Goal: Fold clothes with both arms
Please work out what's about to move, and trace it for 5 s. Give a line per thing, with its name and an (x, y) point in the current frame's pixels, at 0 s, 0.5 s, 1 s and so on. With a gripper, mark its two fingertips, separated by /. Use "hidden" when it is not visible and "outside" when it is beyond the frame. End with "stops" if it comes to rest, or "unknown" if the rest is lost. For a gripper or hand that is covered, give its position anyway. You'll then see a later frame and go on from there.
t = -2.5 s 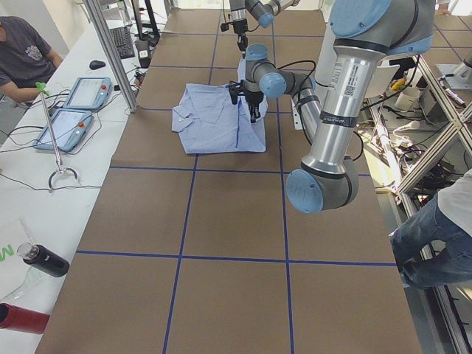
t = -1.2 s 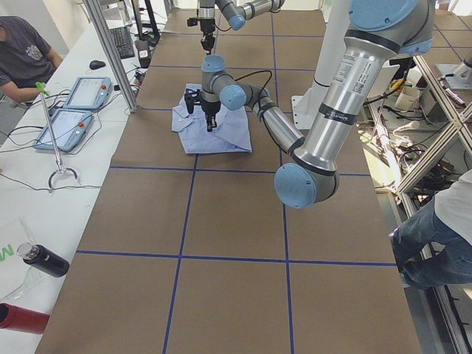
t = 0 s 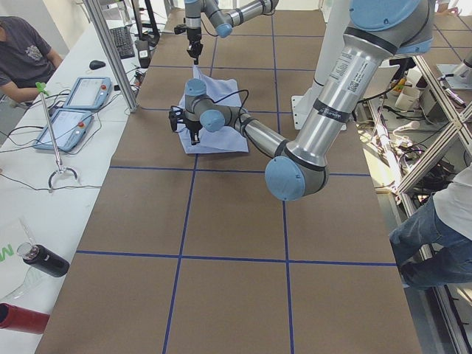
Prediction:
light blue shirt: (212, 117) (212, 117) (212, 117) (212, 117) (212, 118) (211, 118) (211, 119) (211, 119) (211, 119) (224, 109) (241, 97)
robot's left gripper: (194, 145)/(194, 144) (193, 147)/(193, 147) (193, 145)/(193, 145) (192, 145)/(192, 145) (190, 149)/(189, 144) (191, 152)/(188, 137) (191, 148)/(188, 133) (191, 144)/(189, 129) (190, 144)/(187, 129) stops
robot's right gripper: (197, 65)/(197, 65) (197, 65)/(197, 65) (197, 65)/(197, 65) (196, 65)/(196, 65) (191, 67)/(194, 64) (189, 67)/(197, 63) (212, 73)/(218, 68) (228, 82)/(232, 76) (231, 83)/(233, 81) (237, 77)/(237, 77) (267, 55)/(267, 55)

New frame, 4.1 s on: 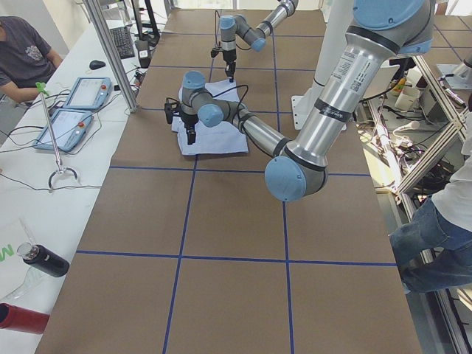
light blue shirt: (211, 119) (228, 106) (245, 94) (250, 92) (253, 92) (254, 92) (254, 91) (254, 91) (254, 91) (248, 94) (236, 98)
robot's left gripper: (190, 144)/(187, 129) (188, 144)/(185, 128) (188, 143)/(185, 127) (189, 142)/(187, 126) (217, 131)/(215, 115) (249, 127)/(246, 113) (255, 129)/(251, 117) (256, 132)/(252, 120) (258, 130)/(255, 122) (256, 121)/(256, 121) (213, 116)/(213, 116)
robot's right gripper: (231, 83)/(232, 81) (242, 73)/(242, 73) (274, 53)/(274, 53) (289, 52)/(290, 51) (263, 55)/(265, 53) (244, 50)/(246, 49) (241, 48)/(243, 47) stops

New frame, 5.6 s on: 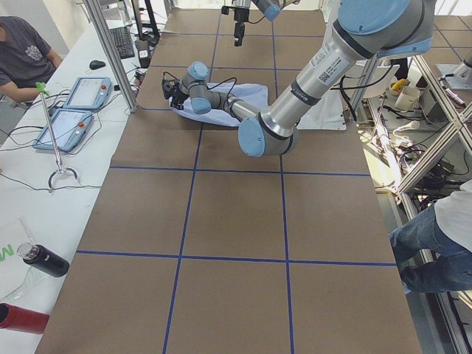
light blue shirt: (221, 104) (216, 106) (212, 108) stops
robot's left gripper: (173, 106)/(173, 106) (167, 105)/(167, 102) (169, 114)/(169, 99) (177, 126)/(178, 109) (182, 118)/(182, 101) (184, 110)/(185, 92) (185, 105)/(185, 87) stops
robot's right gripper: (237, 47)/(240, 47) (236, 49)/(239, 48) (229, 58)/(231, 56) (224, 72)/(226, 68) (225, 77)/(225, 71) (231, 80)/(232, 74) (234, 84)/(235, 79) (233, 89)/(234, 85) (235, 92)/(236, 87) (236, 91)/(236, 89) (233, 87)/(233, 87)

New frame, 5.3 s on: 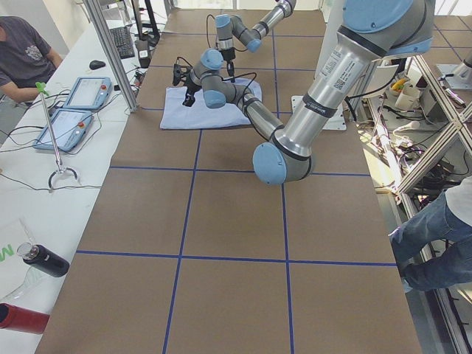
robot's left gripper: (184, 104)/(185, 87) (184, 106)/(185, 88) (209, 110)/(208, 93) (243, 121)/(239, 106) (259, 126)/(253, 111) (265, 125)/(260, 113) (264, 123)/(262, 118) (262, 116)/(262, 116) stops
robot's right gripper: (233, 83)/(233, 83) (233, 83)/(234, 80) (226, 73)/(227, 70) (226, 66)/(228, 64) (228, 64)/(230, 62) (228, 63)/(230, 61) (228, 64)/(231, 62) (234, 72)/(238, 69) (248, 81)/(255, 77) (257, 89)/(265, 82) (255, 93)/(263, 85)

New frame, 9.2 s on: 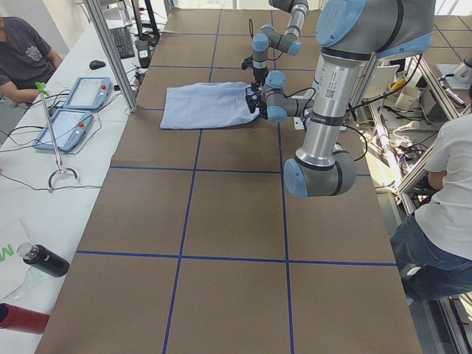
light blue shirt: (210, 105) (211, 105) (212, 105) (214, 105) (217, 104) (231, 106) (238, 106) (233, 107) (228, 108) (224, 109) (223, 110)
robot's left gripper: (260, 116)/(260, 115) (260, 116)/(260, 115) (260, 116)/(260, 116) (260, 114)/(260, 114) (266, 103)/(266, 103) (276, 95)/(276, 95) (280, 93)/(279, 92) (263, 93)/(263, 93) (233, 96)/(233, 95) (217, 101)/(216, 100) (212, 104)/(211, 104)
robot's right gripper: (257, 95)/(263, 87) (257, 94)/(263, 88) (259, 92)/(260, 91) (258, 90)/(259, 89) (261, 88)/(262, 87) (277, 80)/(278, 79) (284, 74)/(285, 73) (258, 71)/(259, 70) (231, 72)/(232, 71) (215, 78)/(215, 77) (208, 83)/(209, 82)

